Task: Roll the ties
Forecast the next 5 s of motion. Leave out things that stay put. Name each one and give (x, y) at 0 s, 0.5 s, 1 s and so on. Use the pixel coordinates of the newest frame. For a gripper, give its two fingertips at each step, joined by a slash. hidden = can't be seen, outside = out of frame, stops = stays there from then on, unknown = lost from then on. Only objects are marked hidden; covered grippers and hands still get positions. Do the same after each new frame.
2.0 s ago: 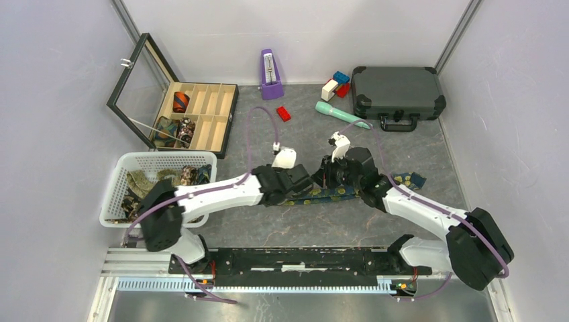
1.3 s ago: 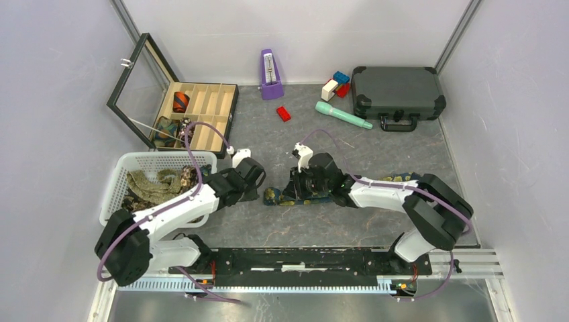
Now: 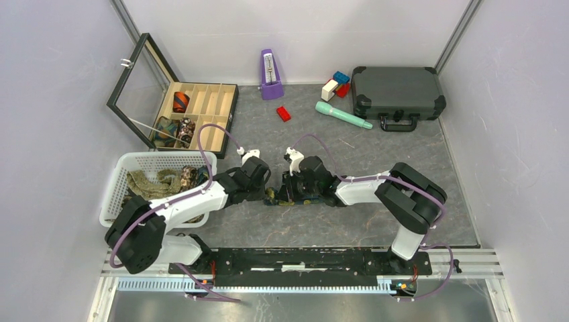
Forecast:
blue and yellow patterned tie: (340, 190) (340, 190) (340, 190) (341, 190) (347, 190) (356, 189) (356, 189) (356, 189) (354, 189) (352, 189) (348, 189)
robot's left gripper: (262, 193)/(265, 193) (261, 194)/(263, 193) (263, 194)/(265, 194) (269, 193)/(271, 193) (277, 190)/(278, 190) (285, 190)/(286, 191) (285, 191)/(286, 191) (286, 190)/(287, 191) (285, 190)/(289, 191) (271, 187)/(293, 190) (268, 193)/(287, 193)
robot's right gripper: (276, 197)/(278, 196) (271, 197)/(272, 196) (271, 197)/(273, 196) (280, 195)/(282, 193) (294, 190)/(298, 189) (299, 189)/(303, 187) (291, 192)/(294, 191) stops

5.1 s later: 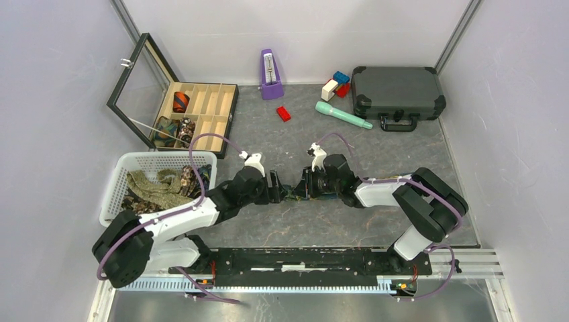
blue and yellow patterned tie: (347, 189) (346, 188) (345, 188) (344, 188) (344, 188) (344, 188) (342, 189) (339, 190) (337, 192) stops
robot's left gripper: (269, 192)/(287, 192) (274, 190)/(288, 189) (280, 191)/(290, 190) (283, 187)/(291, 187) (286, 185)/(289, 184) (286, 185)/(289, 184) (280, 188)/(283, 188) (274, 192)/(278, 192) (266, 194)/(270, 194) (262, 195)/(267, 194) (259, 194)/(264, 194)
robot's right gripper: (293, 192)/(295, 191) (293, 191)/(295, 190) (293, 189)/(295, 188) (293, 188)/(295, 187) (292, 186)/(295, 186) (292, 186)/(296, 184) (293, 186)/(298, 184) (287, 194)/(291, 192) (284, 195)/(288, 193) (275, 195)/(277, 194) (270, 197)/(271, 196)

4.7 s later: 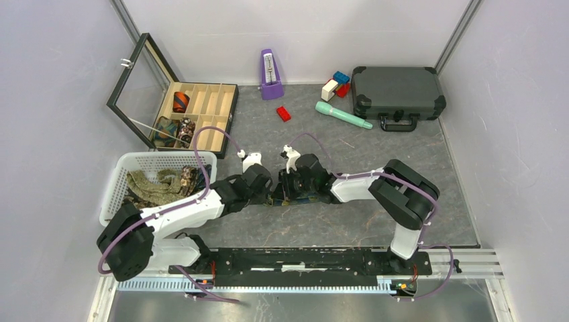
robot's left gripper: (261, 194)/(266, 193) (258, 193)/(263, 193) (252, 192)/(257, 193) (252, 191)/(257, 192) (260, 190)/(265, 192) (263, 191)/(267, 192) (264, 191)/(270, 194) (269, 190)/(280, 194) (271, 189)/(286, 193) (273, 183)/(295, 188) (256, 178)/(281, 180)
robot's right gripper: (272, 196)/(274, 195) (272, 197)/(274, 196) (298, 192)/(300, 191) (311, 191)/(313, 190) (316, 191)/(318, 190) (318, 192)/(320, 190) (319, 191)/(323, 189) (321, 191)/(324, 189) (321, 184)/(325, 183) (321, 179)/(325, 177) (309, 178)/(320, 174)

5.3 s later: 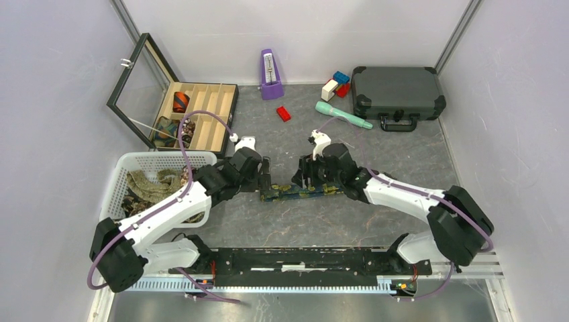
robot's left gripper: (244, 181)/(268, 181) (241, 187)/(264, 186) (240, 189)/(263, 189) (240, 190)/(263, 189) (243, 192)/(265, 192) (245, 192)/(267, 192) (245, 193)/(266, 192) (252, 190)/(271, 189) (257, 191)/(273, 189) (262, 191)/(275, 189) (266, 189)/(276, 188)
robot's right gripper: (293, 179)/(304, 174) (279, 183)/(290, 178) (274, 183)/(286, 179) (274, 187)/(281, 184) (271, 186)/(281, 183) (271, 187)/(277, 185) (275, 187)/(279, 186) (279, 186)/(282, 185) stops

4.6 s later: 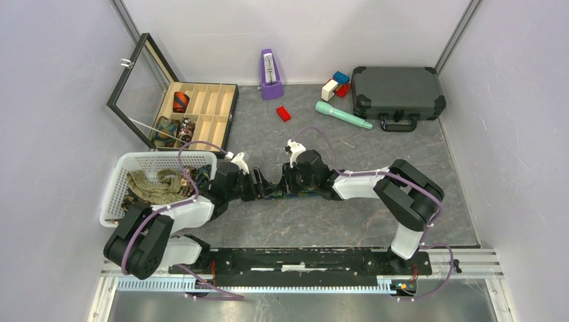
robot's left gripper: (263, 191)/(275, 189) (267, 189)/(275, 187) (271, 187)/(275, 187) (266, 188)/(269, 188) (259, 189)/(263, 189) (254, 189)/(259, 189) (253, 188)/(259, 188) (254, 186)/(260, 187) (257, 185)/(261, 187) (263, 187)/(267, 189) (264, 187)/(270, 191)
robot's right gripper: (279, 186)/(282, 185) (280, 186)/(283, 185) (280, 186)/(283, 184) (283, 185)/(289, 182) (275, 191)/(278, 189) (265, 195)/(268, 194) (294, 186)/(297, 185) (313, 185)/(317, 183) (323, 183)/(327, 181) (329, 181)/(334, 180) (331, 183)/(337, 181)

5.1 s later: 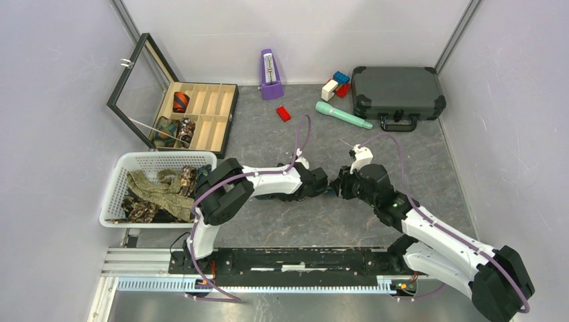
blue and yellow patterned tie: (320, 190) (325, 192) (326, 192) (324, 192) (325, 192) (328, 193) (331, 193) (336, 193) stops
robot's left gripper: (263, 187)/(271, 192) (268, 187)/(281, 194) (274, 190)/(279, 192) (258, 187)/(262, 190) (258, 189)/(263, 193) (258, 186)/(271, 195) (263, 186)/(282, 196) (271, 187)/(292, 196) (274, 187)/(295, 196) (280, 184)/(302, 194) (283, 180)/(306, 189)
robot's right gripper: (331, 183)/(337, 182) (330, 181)/(336, 179) (328, 186)/(333, 184) (325, 186)/(330, 185) (327, 185)/(332, 184) (326, 183)/(331, 182) (324, 179)/(329, 178) (324, 178)/(329, 177) (324, 195)/(328, 194) stops

